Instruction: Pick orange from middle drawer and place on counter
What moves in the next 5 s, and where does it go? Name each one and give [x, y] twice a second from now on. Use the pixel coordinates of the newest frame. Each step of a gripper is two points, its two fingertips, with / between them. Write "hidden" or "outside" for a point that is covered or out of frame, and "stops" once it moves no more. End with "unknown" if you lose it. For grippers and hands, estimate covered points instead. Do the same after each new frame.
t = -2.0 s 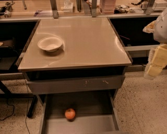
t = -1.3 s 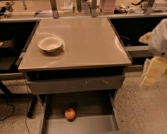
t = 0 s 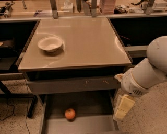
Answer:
robot gripper with yellow fingers: [117, 120]/[115, 77] [103, 125]/[102, 86] [93, 125]/[93, 92] [89, 125]/[89, 94] [84, 126]/[84, 96] [81, 127]/[81, 98] [79, 128]/[80, 99] [75, 129]/[77, 101] [71, 127]/[75, 100] [70, 128]/[73, 100] [66, 130]/[70, 102]

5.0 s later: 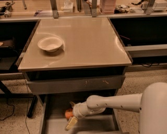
round orange fruit: [70, 114] [70, 114] [70, 114] [70, 114] [70, 114] [71, 114] [73, 113] [79, 111] [83, 108] [85, 106] [87, 102]
robot gripper with yellow fingers: [66, 130]/[70, 102] [66, 129]/[70, 102] [66, 128]/[70, 101] [66, 127]/[69, 102] [66, 124]/[68, 105] [66, 121]/[67, 107] [67, 120]/[69, 108] [72, 118]/[75, 105] [76, 114]/[80, 101] [77, 112]/[81, 99] [79, 108]/[84, 94]

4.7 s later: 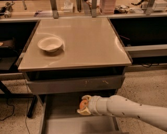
round orange fruit: [85, 105] [88, 100] [91, 95] [92, 90] [96, 79] [95, 65] [94, 50] [91, 38] [86, 38] [83, 42] [82, 44]
robot gripper with yellow fingers: [78, 111]/[82, 98] [80, 106]/[85, 92] [82, 101]/[88, 87] [83, 96]/[89, 82] [86, 85]/[93, 70] [85, 70]/[92, 56] [84, 56]/[91, 41] [82, 43]/[88, 29] [78, 43]/[83, 30] [75, 46]/[80, 35] [74, 47]/[79, 36]

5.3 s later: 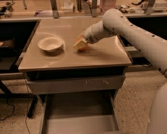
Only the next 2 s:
robot gripper with yellow fingers: [74, 47]/[79, 36] [74, 47]/[79, 36] [74, 48]/[79, 36] [74, 52]/[83, 31] [74, 51]/[85, 27]

